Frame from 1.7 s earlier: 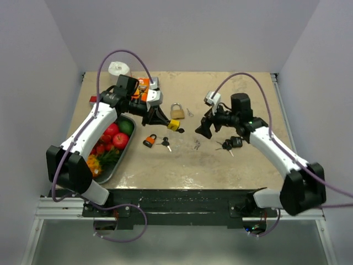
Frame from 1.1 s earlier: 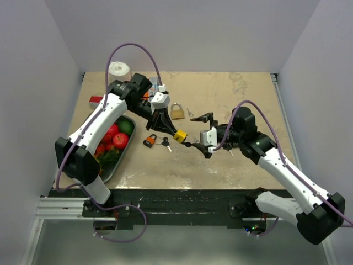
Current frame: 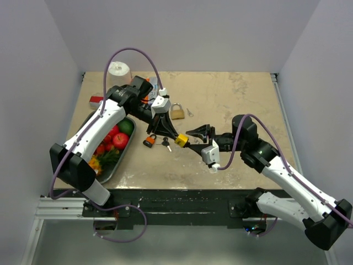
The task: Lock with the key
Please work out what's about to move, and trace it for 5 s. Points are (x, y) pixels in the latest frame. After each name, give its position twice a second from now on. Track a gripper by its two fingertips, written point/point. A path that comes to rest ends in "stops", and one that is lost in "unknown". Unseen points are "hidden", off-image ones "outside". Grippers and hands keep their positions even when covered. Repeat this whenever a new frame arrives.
yellow padlock: (181, 140) (180, 140) (178, 139) (179, 136) (181, 132) (181, 129) hidden hidden hidden (183, 141) (183, 143)
robot's left gripper: (177, 136)/(177, 137) (177, 136)/(177, 137) (176, 137)/(176, 137) (175, 133)/(175, 133) (179, 125)/(179, 125) (180, 125)/(180, 125) (180, 125)/(180, 125) (166, 109)/(176, 115) (137, 90)/(154, 94) (132, 98)/(150, 101) (131, 101)/(149, 103)
robot's right gripper: (187, 145)/(186, 133) (186, 144)/(184, 136) (184, 143)/(183, 136) (184, 139)/(185, 128) (188, 138)/(193, 118) (181, 136)/(184, 117) (179, 130)/(180, 120) (181, 130)/(185, 121) (180, 128)/(188, 125) (180, 140)/(188, 139) (179, 141)/(187, 142)

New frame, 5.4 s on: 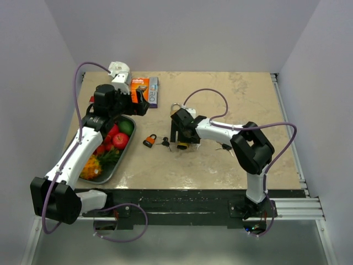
black padlock: hidden (238, 141) (238, 141) (238, 139) (238, 136) (238, 133) (233, 125) (226, 113) (219, 114) stops
large bunch of black-headed keys: (226, 146) (226, 146) (226, 146) (226, 143) (225, 139) (225, 134) hidden hidden hidden hidden hidden
robot's left gripper: (131, 102)/(149, 104) (143, 102)/(157, 111) (154, 105)/(162, 119) (156, 110)/(161, 125) (157, 111)/(161, 126) (157, 110)/(162, 125) (160, 98)/(170, 108) (198, 106)/(209, 112) (212, 110)/(222, 114) (211, 110)/(221, 114) (209, 119)/(218, 123)
robot's right gripper: (175, 140)/(191, 141) (194, 108)/(210, 102) (234, 139)/(239, 125) (239, 146)/(239, 131) (236, 148)/(235, 134) (234, 146)/(234, 136) (228, 117)/(236, 116) (224, 102)/(230, 109) (215, 105)/(220, 113) (215, 103)/(220, 111) (217, 100)/(222, 108)

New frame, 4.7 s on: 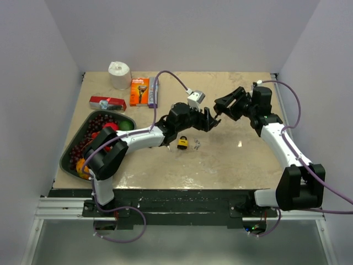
black padlock: (217, 113) (217, 112) (218, 112) (218, 113) (217, 120) (214, 128) (211, 135) (211, 135) (211, 133) (210, 132) (207, 131)
large bunch of black-headed keys: hidden hidden hidden hidden (230, 117) (230, 131) (226, 142) (224, 141) (223, 139) (222, 138) (221, 137)
robot's left gripper: (207, 117)/(218, 121) (211, 118)/(218, 122) (214, 118)/(219, 121) (217, 122)/(218, 122) (212, 126)/(213, 127) (208, 131)/(208, 132) (203, 140)/(203, 141) (206, 136)/(205, 137) (206, 136)/(206, 137) (205, 135)/(205, 136) (198, 126)/(197, 135)
robot's right gripper: (216, 101)/(222, 109) (217, 100)/(222, 108) (217, 100)/(222, 108) (217, 102)/(223, 109) (222, 100)/(232, 111) (223, 111)/(239, 102) (224, 140)/(230, 120) (218, 144)/(220, 126) (214, 141)/(215, 129) (213, 138)/(213, 131) (209, 137)/(210, 130)

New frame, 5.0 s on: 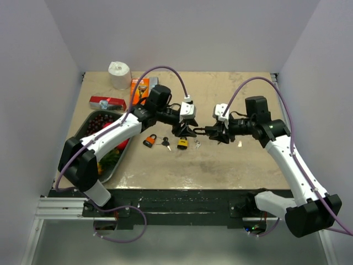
black padlock: (207, 131) (206, 129) (206, 129) (206, 128) (206, 128) (205, 128) (205, 129) (203, 129) (202, 130) (194, 127) (189, 128)
large bunch of black-headed keys: (221, 137) (222, 136) (221, 135) (221, 134) (221, 134) (220, 135) (219, 135) (218, 135) (216, 135) (210, 131) (203, 132)
robot's left gripper: (198, 126)/(197, 135) (198, 128)/(198, 132) (199, 131)/(199, 132) (200, 132)/(199, 133) (201, 132)/(201, 133) (202, 131)/(202, 132) (203, 133)/(203, 134) (203, 133)/(203, 134) (202, 135)/(202, 136) (190, 130)/(190, 131) (183, 132)/(183, 133)
robot's right gripper: (209, 137)/(210, 130) (207, 135)/(208, 128) (207, 134)/(208, 127) (206, 134)/(206, 127) (205, 134)/(206, 128) (203, 132)/(204, 126) (201, 135)/(202, 128) (201, 135)/(201, 129) (201, 136)/(201, 130) (205, 143)/(204, 122) (206, 134)/(206, 118)

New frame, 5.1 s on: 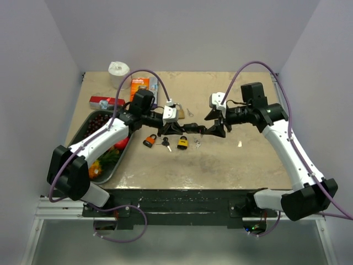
black padlock: (189, 129) (189, 129) (187, 131) (186, 131) (187, 129) (187, 129) (191, 127) (197, 127) (199, 129) (200, 130) (203, 134)
large bunch of black-headed keys: (202, 132) (204, 131) (220, 128) (228, 137) (233, 148) (234, 146) stops
robot's left gripper: (183, 131)/(183, 132) (183, 132)/(183, 133) (182, 132)/(181, 133) (179, 134)/(179, 135) (180, 131)/(180, 132) (180, 131)/(180, 132) (182, 133)/(182, 134) (190, 133)/(190, 134) (193, 138)/(193, 138) (193, 139)/(194, 139) (191, 133)/(195, 135)
robot's right gripper: (204, 133)/(204, 120) (201, 129)/(201, 126) (210, 127)/(210, 126) (228, 134)/(228, 133) (229, 145)/(229, 145) (233, 140)/(233, 140) (232, 133)/(240, 118) (208, 138)/(211, 116) (201, 141)/(200, 121) (200, 137)/(199, 125) (201, 142)/(201, 129)

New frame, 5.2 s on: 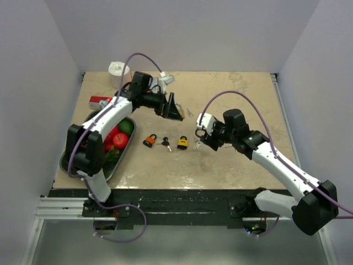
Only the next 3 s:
black padlock: (205, 136) (217, 134) (218, 138) (216, 140) stops
robot's left gripper: (176, 116)/(183, 119) (164, 100)/(174, 103) (162, 100)/(172, 103) (160, 100)/(170, 102) (160, 102)/(170, 104) (159, 103)/(169, 105) (141, 87)/(155, 93)
robot's right gripper: (204, 141)/(209, 130) (215, 134)/(227, 133) (213, 140)/(224, 140) (210, 141)/(220, 141) (207, 141)/(219, 142) (205, 141)/(223, 142) (220, 96)/(239, 97)

